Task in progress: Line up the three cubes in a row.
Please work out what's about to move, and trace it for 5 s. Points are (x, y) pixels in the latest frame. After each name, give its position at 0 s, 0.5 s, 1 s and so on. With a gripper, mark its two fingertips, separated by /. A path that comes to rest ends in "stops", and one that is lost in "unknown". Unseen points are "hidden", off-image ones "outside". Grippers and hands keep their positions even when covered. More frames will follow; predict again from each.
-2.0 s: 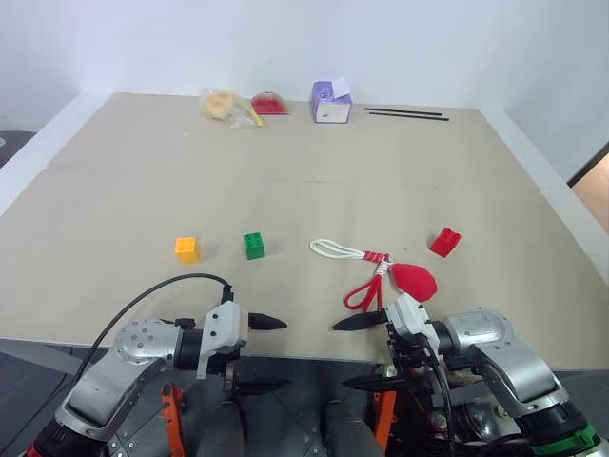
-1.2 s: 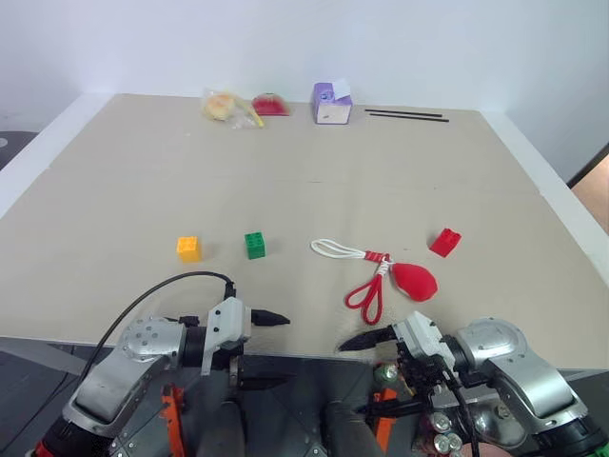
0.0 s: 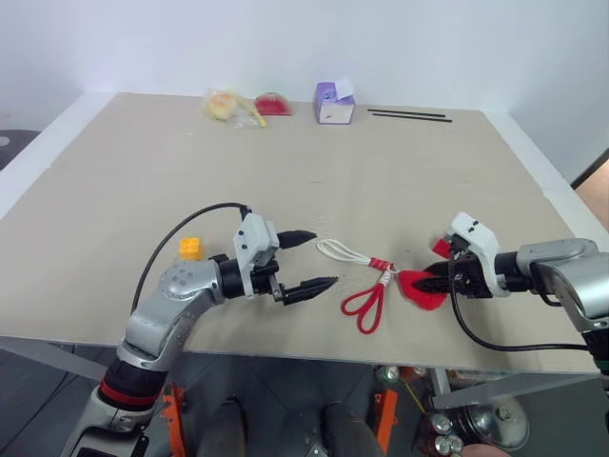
red pouch with red and white cords: (391, 284) (380, 252) (496, 202) (523, 197) (519, 207) (514, 217) stops
red cube: (448, 245) (448, 245) (448, 245) (448, 245) (448, 245) (448, 245) (446, 239) (416, 236) (375, 260) (374, 287) (373, 289)
left gripper: (317, 235)/(339, 279) (321, 227)/(343, 270) (325, 221)/(349, 262) (326, 220)/(350, 261) (325, 220)/(349, 261) (324, 220)/(348, 261) (324, 219)/(348, 259) (309, 227)/(329, 268) (286, 243)/(301, 285) (285, 244)/(302, 287) (253, 224)/(284, 248)
right gripper: (419, 273)/(411, 285) (406, 231)/(403, 235) (496, 192)/(491, 195) (511, 193)/(498, 196) (489, 212)/(465, 214) (466, 231)/(431, 232) (458, 234)/(433, 239) (422, 228)/(405, 239) (369, 245)/(366, 267) (359, 261)/(364, 292) (349, 237)/(352, 276)

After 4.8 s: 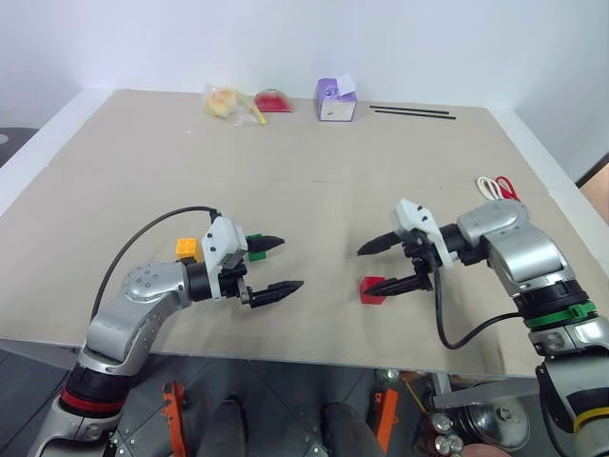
green cube: (255, 246) (255, 246) (255, 246) (255, 246) (256, 245) (255, 243) (251, 241) (257, 246) (290, 275) (304, 287) (311, 284)
left gripper: (285, 241)/(304, 282) (204, 198)/(254, 198) (215, 216)/(260, 216) (225, 233)/(265, 235) (236, 247)/(269, 249) (240, 243)/(265, 248) (237, 241)/(259, 248) (244, 245)/(263, 254) (283, 268)/(290, 283) (300, 278)/(302, 296) (307, 275)/(309, 293)
right gripper: (357, 253)/(363, 292) (337, 213)/(335, 250) (337, 216)/(335, 253) (337, 218)/(336, 257) (337, 221)/(336, 260) (339, 224)/(339, 263) (340, 225)/(341, 264) (345, 227)/(345, 266) (368, 231)/(368, 273) (376, 236)/(376, 280) (375, 239)/(375, 283)

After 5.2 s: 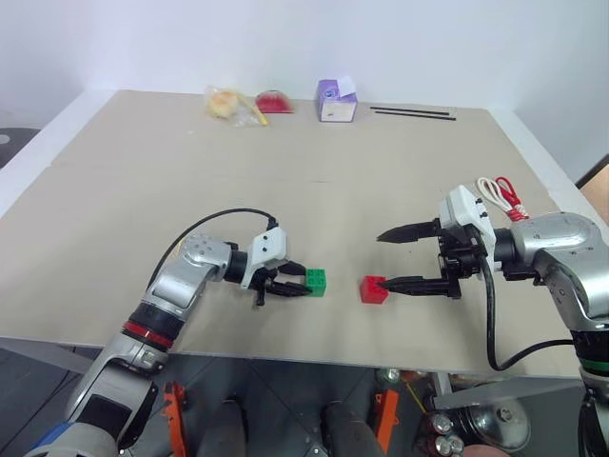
yellow cube: (188, 249) (188, 249) (188, 249) (188, 249) (188, 249) (189, 249) (195, 250) (220, 263) (244, 277) (252, 285) (249, 287)
left gripper: (311, 273)/(313, 291) (264, 251)/(281, 263) (204, 222)/(242, 227) (161, 213)/(212, 211) (166, 234)/(217, 232) (171, 246)/(213, 245) (183, 251)/(207, 251) (212, 262)/(229, 270) (241, 273)/(250, 288) (250, 279)/(256, 299) (255, 275)/(254, 306)
right gripper: (376, 239)/(376, 284) (359, 223)/(355, 267) (337, 203)/(329, 244) (315, 187)/(304, 226) (308, 202)/(304, 244) (306, 210)/(305, 253) (313, 212)/(312, 256) (336, 218)/(338, 264) (359, 225)/(363, 273) (367, 228)/(373, 276) (368, 228)/(374, 277)

